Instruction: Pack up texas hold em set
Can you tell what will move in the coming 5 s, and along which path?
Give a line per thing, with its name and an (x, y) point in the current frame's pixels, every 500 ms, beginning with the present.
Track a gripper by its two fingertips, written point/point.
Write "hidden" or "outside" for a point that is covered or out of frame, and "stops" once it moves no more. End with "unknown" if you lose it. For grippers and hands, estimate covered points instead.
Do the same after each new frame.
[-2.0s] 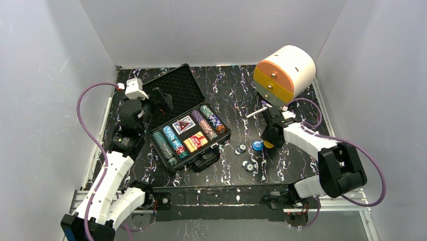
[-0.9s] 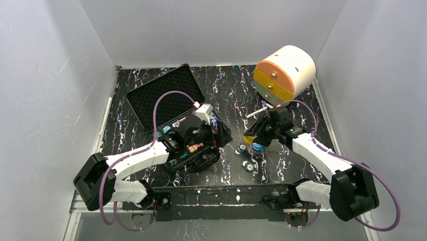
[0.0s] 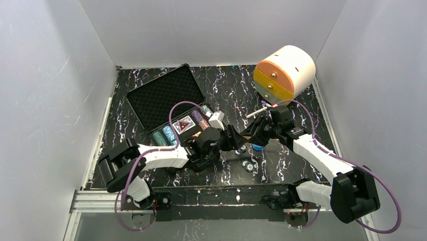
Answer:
yellow round button: (245, 138) (246, 140) (237, 139) (213, 131) (186, 122) (183, 121) (181, 122) (180, 121) hidden hidden hidden
robot's left gripper: (237, 140)/(247, 140) (242, 139)/(246, 139) (242, 138)/(243, 138) (209, 125)/(210, 124) (180, 124)/(181, 123) (181, 121)/(182, 121) (178, 126)/(181, 125) (176, 129)/(181, 127) (167, 120)/(184, 112) (171, 119)/(183, 115) (171, 120)/(184, 116)

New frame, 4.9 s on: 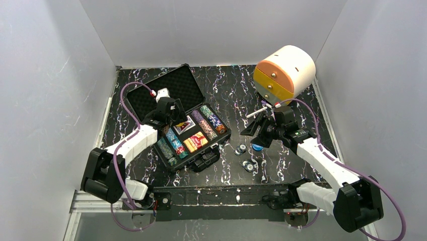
robot's left gripper: (170, 120)/(184, 115) (175, 121)/(183, 118) (176, 121)/(183, 119) (174, 121)/(185, 118) (173, 118)/(188, 114) (174, 121)/(188, 119) (176, 119)/(188, 118) (177, 119)/(187, 118) (177, 113)/(187, 113) (178, 127)/(188, 126) (178, 126)/(187, 125)

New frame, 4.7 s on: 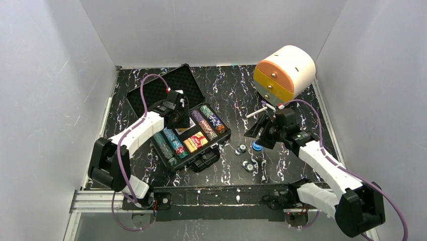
blue round button: (258, 145) (258, 145) (258, 145) (258, 145) (257, 145) (256, 146) (246, 138) (222, 139) (201, 141) (198, 141) (197, 141)
robot's left gripper: (178, 127)/(187, 126) (177, 128)/(188, 127) (174, 125)/(190, 124) (170, 112)/(190, 112) (168, 111)/(188, 110) (168, 110)/(188, 110) (166, 111)/(186, 110) (156, 109)/(176, 108) (153, 109)/(173, 107) stops
robot's right gripper: (245, 134)/(255, 142) (245, 134)/(255, 142) (246, 136)/(256, 143) (253, 140)/(267, 145) (251, 143)/(265, 146) (252, 144)/(262, 146) (246, 137)/(256, 139) (207, 132)/(218, 131) (196, 141)/(205, 138) (193, 141)/(202, 138) (192, 142)/(204, 138)

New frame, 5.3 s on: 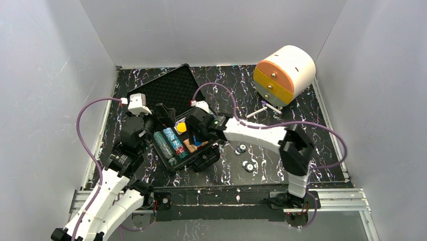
robot's right gripper: (192, 140)/(206, 136) (221, 128)/(237, 130) (238, 140)/(254, 144) (238, 142)/(250, 146) (240, 143)/(249, 145) (239, 144)/(246, 146) (236, 144)/(243, 145) (232, 145)/(246, 147) (232, 151)/(246, 146) (233, 155)/(243, 146) (234, 156)/(242, 146)

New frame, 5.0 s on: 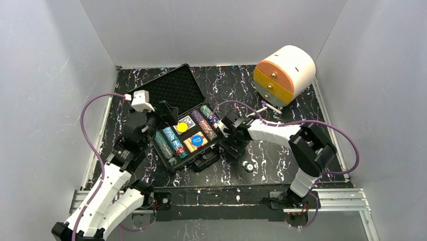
dark poker chip: hidden hidden hidden hidden hidden hidden (236, 145) (237, 135) (237, 136) stops
robot's left gripper: (157, 111)/(177, 108) (157, 111)/(177, 108) (157, 111)/(177, 108) (157, 111)/(177, 108) (157, 111)/(177, 108) (158, 110)/(178, 107) (168, 117)/(186, 115) (205, 132)/(219, 135) (218, 140)/(233, 143) (226, 145)/(237, 145) (231, 139)/(236, 139)
robot's right gripper: (234, 156)/(242, 146) (232, 155)/(239, 145) (232, 155)/(238, 147) (234, 154)/(238, 148) (234, 154)/(239, 148) (235, 153)/(241, 149) (231, 143)/(239, 142) (232, 131)/(240, 134) (235, 135)/(242, 140) (233, 136)/(238, 142) (231, 136)/(236, 142)

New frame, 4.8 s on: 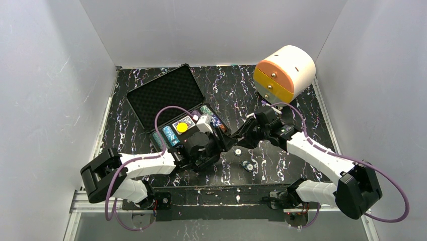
robot's left gripper: (228, 141)/(236, 140) (233, 138)/(235, 138) (217, 140)/(219, 141) (186, 161)/(188, 162) (176, 160)/(178, 161) (175, 161)/(176, 162) (173, 163)/(175, 164) (175, 162)/(177, 163) (175, 162)/(177, 163) (172, 159)/(174, 160) (171, 155)/(173, 156)
robot's right gripper: (231, 137)/(237, 143) (231, 135)/(236, 141) (238, 127)/(248, 136) stops

